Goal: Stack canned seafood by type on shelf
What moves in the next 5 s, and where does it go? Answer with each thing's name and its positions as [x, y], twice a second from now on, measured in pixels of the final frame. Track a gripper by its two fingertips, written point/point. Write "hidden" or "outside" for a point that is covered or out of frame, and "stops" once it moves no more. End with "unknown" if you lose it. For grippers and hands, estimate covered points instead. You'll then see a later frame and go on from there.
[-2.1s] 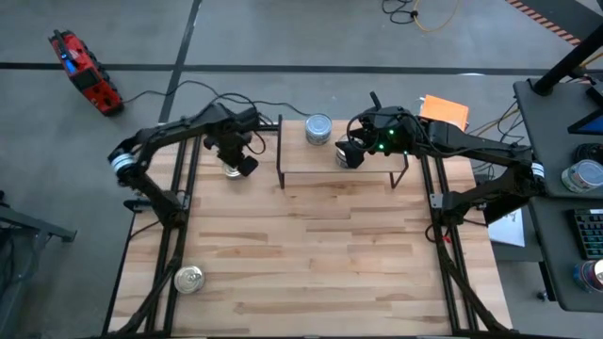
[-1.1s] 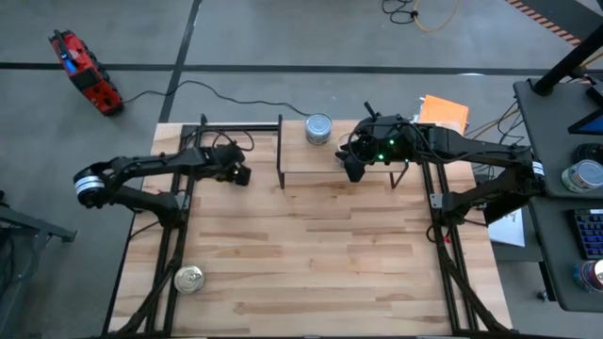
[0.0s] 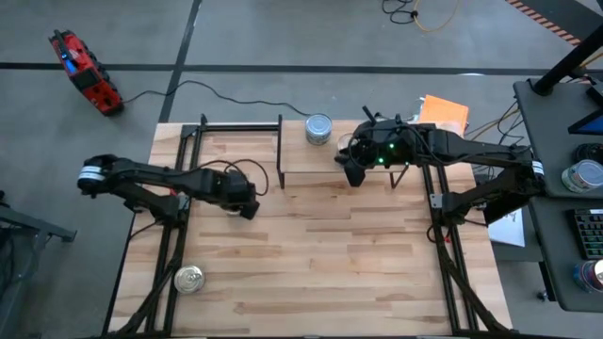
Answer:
silver pull-tab can: [235, 203] hidden hidden hidden [285, 249] [285, 249] [285, 249] [285, 249] [286, 250] stops
robot's left gripper: [240, 202]/[240, 202] [240, 209]/[240, 209] [266, 237]/[266, 237] [294, 251]/[295, 251] [296, 241]/[296, 241] [266, 240]/[266, 240] [265, 240]/[265, 240] [268, 242]/[273, 246] [272, 247]/[276, 249] [274, 248]/[274, 248] [276, 253]/[276, 253]
robot's right gripper: [336, 158]/[339, 152] [335, 166]/[338, 160] [359, 194]/[362, 190] [370, 221]/[371, 218] [357, 236]/[357, 236] [327, 234]/[327, 234] [307, 239]/[307, 239] [299, 245]/[306, 242] stops

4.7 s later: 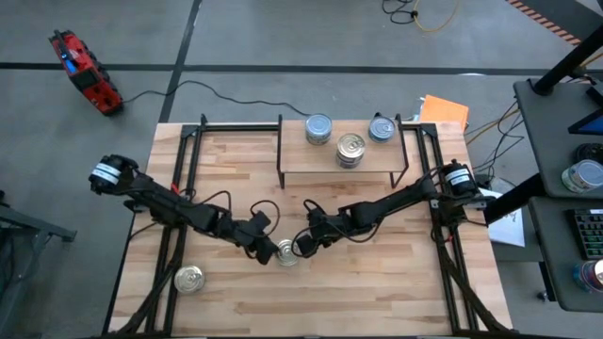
silver pull-tab can: [287, 252] [288, 253] [285, 252] [284, 251] [283, 252] [290, 249] [306, 221] [325, 158] [344, 140] [349, 140] [351, 140]
robot's right gripper: [300, 248]/[310, 242] [297, 249]/[308, 242] [292, 251]/[303, 243] [289, 252]/[299, 245] [286, 254]/[293, 248] [293, 252]/[299, 247] [308, 236]/[314, 232] [329, 159]/[333, 161] [347, 143]/[352, 147] [360, 137]/[367, 141] [354, 141]/[361, 144]

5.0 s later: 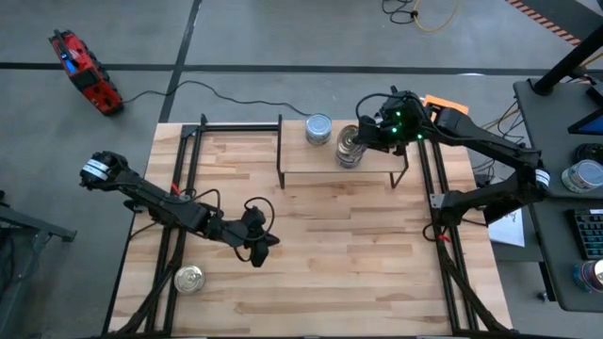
robot's left gripper: [279, 241]/[279, 241] [279, 241]/[279, 241] [279, 240]/[279, 240] [279, 240]/[279, 240] [279, 240]/[279, 240] [279, 239]/[279, 239] [280, 237]/[280, 237] [276, 251]/[276, 251] [222, 256]/[222, 256] [196, 272]/[196, 272] [200, 277]/[200, 277]
robot's right gripper: [354, 141]/[361, 144] [351, 139]/[363, 145] [352, 138]/[362, 144] [352, 136]/[364, 143] [352, 136]/[364, 142] [352, 137]/[365, 143] [354, 139]/[367, 144] [359, 152]/[370, 155] [358, 173]/[367, 171] [359, 179]/[366, 176] [362, 177]/[365, 175]

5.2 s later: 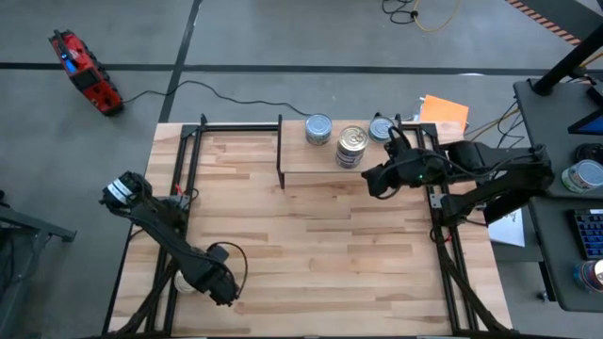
can with blue label: [189, 280] hidden hidden hidden hidden hidden hidden [243, 266] [245, 266] [246, 266] [260, 262]
robot's left gripper: [200, 278]/[200, 278] [216, 280]/[216, 281] [227, 284]/[227, 284] [223, 278]/[224, 278] [225, 275]/[225, 275] [231, 277]/[231, 277] [246, 267]/[246, 267] [273, 255]/[273, 255] [240, 246]/[240, 247] [220, 261]/[220, 261] [248, 279]/[249, 279]
robot's right gripper: [363, 175]/[364, 174] [367, 171]/[368, 171] [370, 166]/[370, 165] [364, 169]/[365, 169] [378, 173]/[379, 172] [378, 176]/[379, 176] [378, 176]/[379, 175] [374, 181]/[375, 180] [364, 210]/[365, 209] [367, 219]/[368, 219] [367, 220]/[368, 219]

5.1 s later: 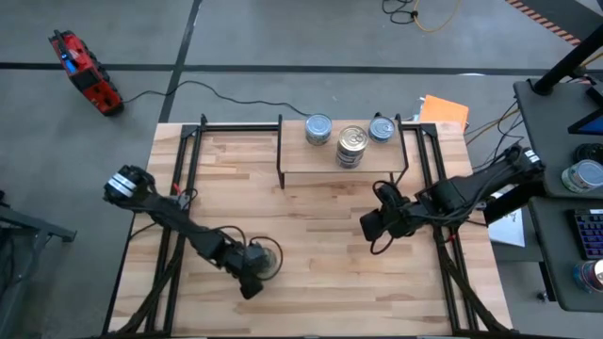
can with blue label: [264, 261] [269, 257] [270, 257] [270, 257] [271, 257] [275, 257] [282, 255] [281, 254] stops
robot's left gripper: [254, 279]/[254, 279] [262, 279]/[262, 279] [259, 260]/[259, 260] [261, 241]/[261, 241] [257, 237]/[258, 238] [256, 248]/[266, 254] [261, 259]/[273, 266] [271, 262]/[280, 269] [275, 257]/[285, 265] stops
robot's right gripper: [365, 220]/[366, 220] [362, 252]/[363, 252] [329, 248]/[330, 248] [289, 247]/[289, 246] [279, 255]/[280, 255] [284, 255]/[285, 254] [291, 255]/[292, 254] [293, 254]/[294, 253] [294, 257]/[296, 254] [284, 262]/[294, 246] [280, 263]/[290, 246]

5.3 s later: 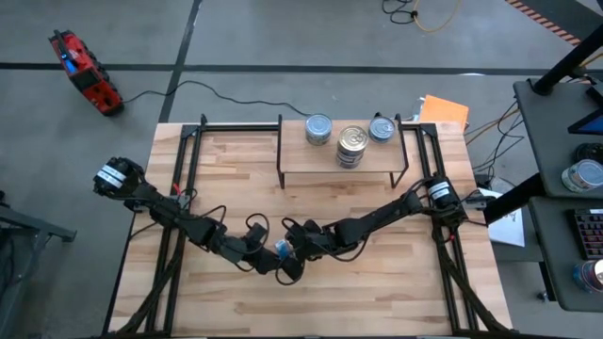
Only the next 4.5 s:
can with blue label: [284, 250] [284, 247] [286, 242] [286, 240] [285, 237] [285, 235] [284, 234] [285, 234] [284, 229] [283, 227]
robot's left gripper: [280, 257]/[288, 264] [276, 261]/[284, 264] [265, 253]/[275, 258] [270, 225]/[282, 230] [270, 234]/[282, 239] [271, 236]/[280, 241] [266, 223]/[276, 230] [268, 228]/[281, 233] [277, 232]/[295, 238] [278, 231]/[294, 236]
robot's right gripper: [280, 262]/[290, 245] [283, 259]/[290, 246] [287, 254]/[294, 243] [283, 256]/[293, 242] [282, 248]/[291, 235] [285, 251]/[292, 239] [291, 251]/[299, 238] [321, 236]/[325, 225] [334, 221]/[337, 210] [339, 220]/[342, 209]

